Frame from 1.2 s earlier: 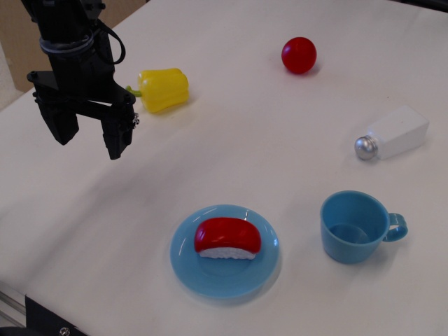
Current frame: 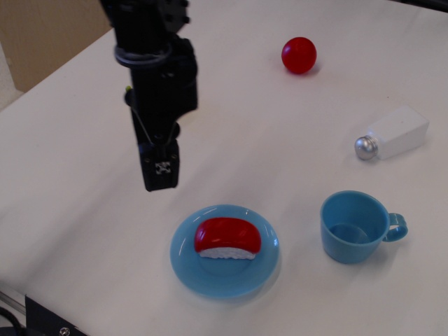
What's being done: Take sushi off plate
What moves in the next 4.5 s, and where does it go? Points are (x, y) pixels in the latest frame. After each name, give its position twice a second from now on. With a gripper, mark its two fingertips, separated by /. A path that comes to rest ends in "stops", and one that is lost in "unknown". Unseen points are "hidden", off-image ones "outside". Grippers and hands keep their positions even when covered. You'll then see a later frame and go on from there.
red and white sushi: (227, 239) (227, 239) (227, 239) (227, 239) (226, 230) (224, 210) (227, 158) (257, 137) (291, 135) (299, 131)
black robot gripper: (162, 188)/(160, 143) (180, 238)/(185, 189) (200, 265)/(207, 215) (214, 268)/(218, 223) (218, 255)/(220, 220) (221, 229)/(219, 203) (228, 174)/(217, 150) (260, 150)/(244, 128) (294, 147)/(276, 123) (304, 144)/(282, 117)

